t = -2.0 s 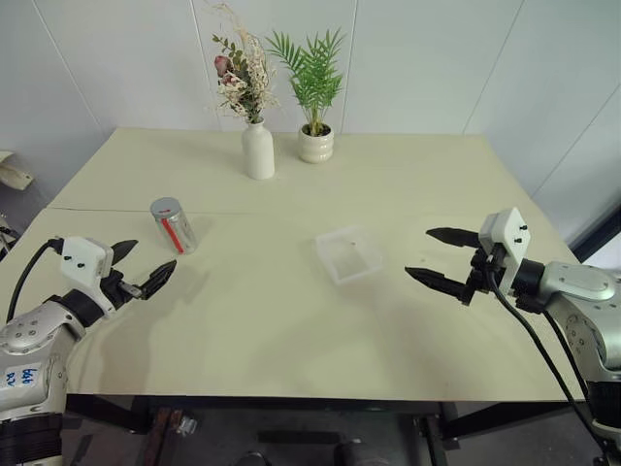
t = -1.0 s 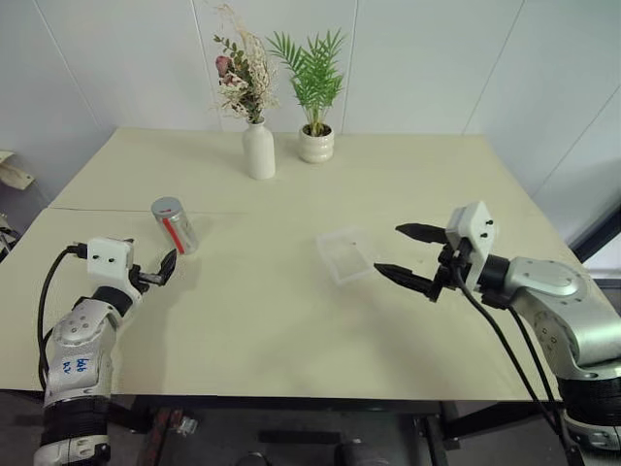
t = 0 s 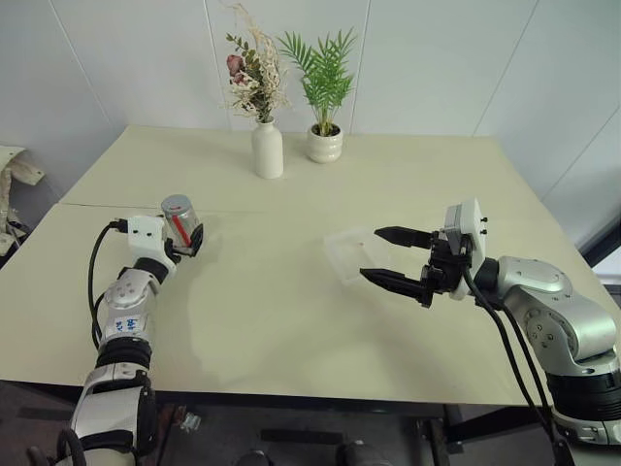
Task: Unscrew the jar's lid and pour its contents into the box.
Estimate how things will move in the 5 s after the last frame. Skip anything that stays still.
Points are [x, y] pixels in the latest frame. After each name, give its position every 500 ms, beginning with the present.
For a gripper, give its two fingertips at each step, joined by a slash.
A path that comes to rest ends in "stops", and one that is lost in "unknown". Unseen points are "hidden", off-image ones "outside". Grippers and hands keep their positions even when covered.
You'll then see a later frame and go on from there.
silver jar with red stripe: [184, 225] [184, 225] [202, 217] [225, 207] [257, 205] [301, 222] [324, 228] [328, 227] [324, 231] [324, 228] [325, 223]
grey round lid with red mark: [176, 205] [176, 205] [195, 195] [219, 183] [253, 180] [300, 195] [326, 201] [331, 200] [326, 204] [326, 201] [327, 196]
left gripper: [161, 216]/[203, 223] [160, 210]/[203, 215] [182, 199]/[220, 207] [210, 188]/[239, 198] [249, 183]/[270, 199] [299, 199]/[312, 219] [321, 205]/[333, 229] [325, 204]/[337, 228] [322, 207]/[334, 233] [322, 204]/[334, 229] [322, 199]/[334, 224]
right gripper: [374, 232]/[359, 270] [375, 230]/[360, 269] [378, 224]/[360, 263] [381, 216]/[361, 255] [383, 205]/[358, 243] [368, 177]/[331, 208] [337, 176]/[296, 202] [334, 176]/[297, 202] [328, 182]/[297, 212] [332, 174]/[298, 204] [334, 174]/[297, 200]

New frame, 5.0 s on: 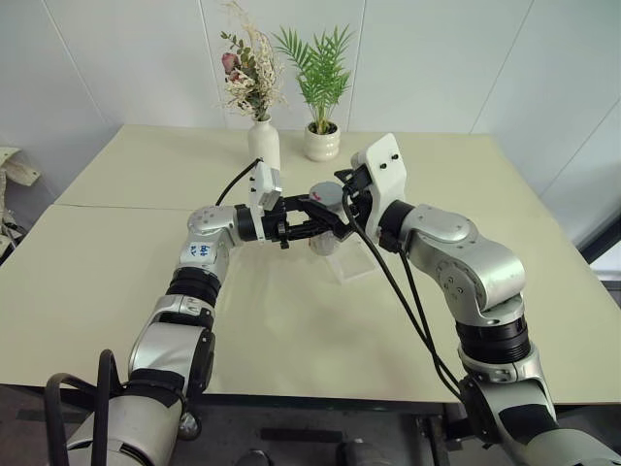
silver jar with red stripe: [325, 223] [326, 222] [326, 228] [330, 233] [331, 236] [332, 237] [332, 238] stops
grey round lid with red mark: [327, 196] [327, 195] [328, 200] [332, 204] [334, 207] [334, 209] [335, 210] stops
left gripper: [322, 199]/[334, 224] [323, 198]/[336, 222] [325, 205]/[337, 229] [329, 207]/[340, 234] [332, 210]/[342, 238] [333, 212]/[343, 240] [334, 213]/[343, 241] stops
right gripper: [334, 174]/[297, 200] [326, 177]/[301, 197] [324, 183]/[302, 204] [323, 185]/[305, 214] [322, 189]/[308, 218] [321, 191]/[312, 222] [318, 191]/[311, 225] [313, 189]/[307, 231] [311, 185]/[303, 232] [313, 185]/[305, 229] [319, 183]/[310, 226]

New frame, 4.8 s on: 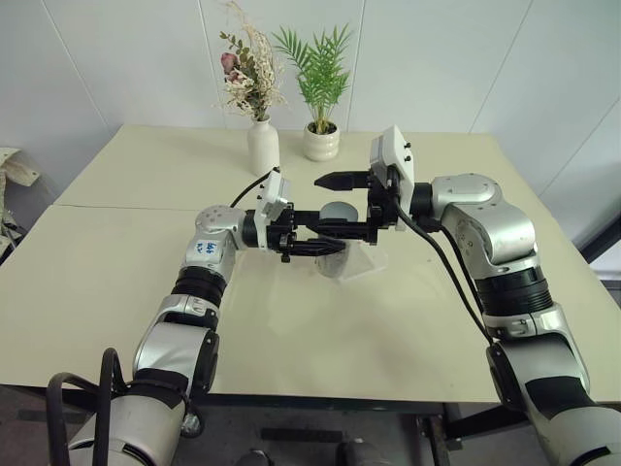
silver jar with red stripe: [335, 245] [332, 239] [323, 241] [327, 238] [331, 236] stops
grey round lid with red mark: [339, 216] [335, 211] [326, 213] [330, 210] [333, 207] stops
left gripper: [338, 218]/[346, 247] [334, 214]/[343, 241] [326, 217]/[336, 242] [329, 214]/[339, 239] [333, 211]/[342, 237] [332, 208]/[342, 234] [330, 208]/[341, 234] [328, 209]/[339, 234] [336, 211]/[346, 238] [337, 211]/[347, 237] [332, 208]/[343, 233]
right gripper: [314, 183]/[306, 225] [326, 183]/[317, 226] [349, 183]/[339, 226] [336, 178]/[325, 221] [322, 172]/[312, 215] [319, 172]/[310, 214] [322, 175]/[312, 216] [325, 178]/[314, 219] [314, 184]/[305, 223] [315, 183]/[308, 221] [332, 181]/[322, 219]

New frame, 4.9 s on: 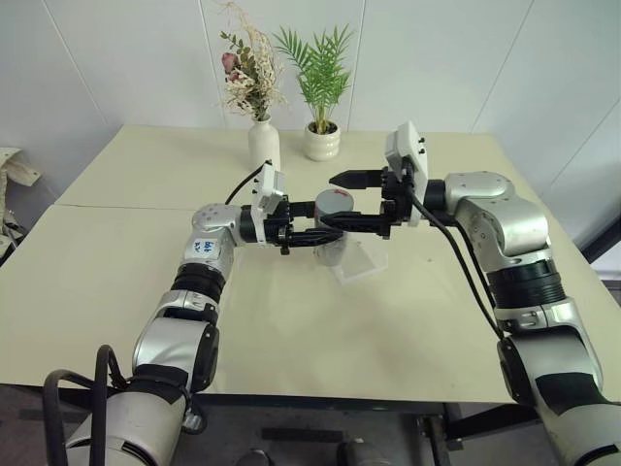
right gripper: [329, 181]/[319, 218] [344, 183]/[334, 222] [338, 174]/[327, 214] [314, 178]/[305, 217] [316, 180]/[307, 218] [330, 179]/[319, 217] [347, 182]/[335, 220] [347, 186]/[336, 224] [330, 183]/[320, 222] [316, 181]/[307, 219] [322, 178]/[312, 217]

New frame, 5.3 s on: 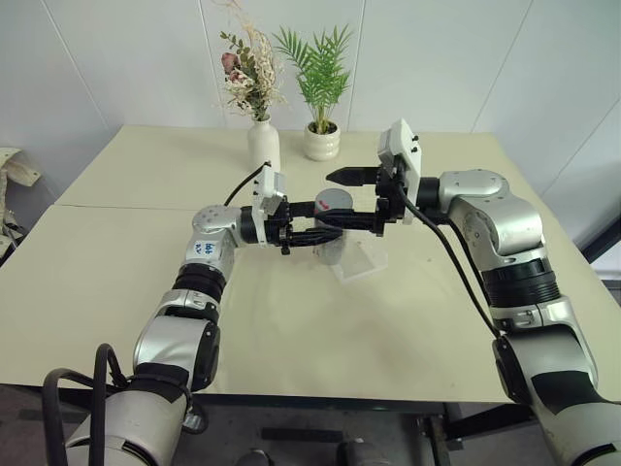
silver jar with red stripe: [332, 231] [329, 230] [329, 230] [331, 231] [334, 232] [334, 232] [334, 233] [326, 227] [308, 209] [301, 203] [298, 201]
grey round lid with red mark: [334, 202] [332, 201] [330, 201] [333, 203] [336, 204] [336, 202] [336, 201] [378, 180] [426, 217] [444, 258] [446, 281]
left gripper: [333, 207]/[343, 232] [330, 206]/[341, 231] [330, 206]/[340, 231] [332, 208]/[343, 233] [335, 209]/[345, 235] [335, 209]/[345, 235] [335, 211]/[344, 236] [327, 205]/[338, 231] [307, 190]/[321, 212] [300, 184]/[315, 205] [296, 182]/[310, 204]
right gripper: [325, 177]/[315, 216] [331, 177]/[320, 216] [335, 179]/[324, 217] [329, 178]/[319, 217] [325, 178]/[315, 217] [323, 185]/[316, 215] [322, 186]/[316, 214] [367, 165]/[355, 189] [422, 203]/[404, 221] [448, 245]/[423, 254] [454, 264]/[427, 273]

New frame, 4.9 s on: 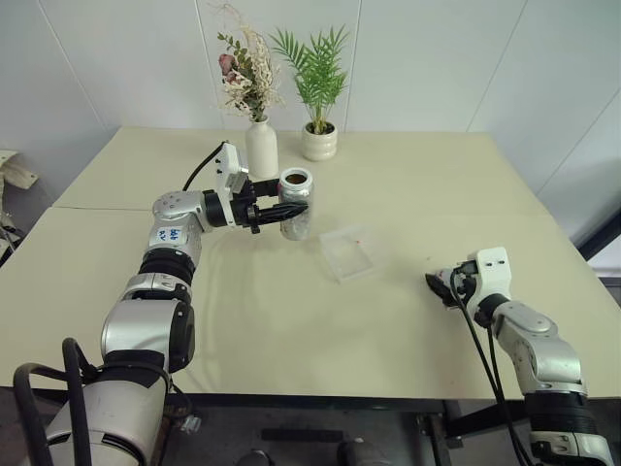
silver jar with red stripe: [296, 204] [305, 188] [314, 172] [337, 179] [353, 186] [358, 182] [321, 187] [277, 193] [265, 212] [276, 216] [269, 217]
left gripper: [294, 184]/[309, 206] [305, 174]/[317, 196] [315, 164]/[326, 186] [337, 172]/[354, 183] [356, 183]/[372, 190] [362, 185]/[376, 194] [318, 182]/[336, 191] [266, 179]/[290, 188] [251, 197]/[277, 205] [259, 215]/[287, 232] [243, 229]/[263, 254]
right gripper: [452, 268]/[425, 275] [463, 249]/[433, 267] [473, 231]/[441, 259] [480, 231]/[445, 262] [484, 238]/[448, 267] [487, 236]/[451, 265] [483, 233]/[452, 267] [478, 231]/[452, 269] [474, 232]/[452, 272] [473, 227]/[451, 267] [474, 232]/[455, 274]

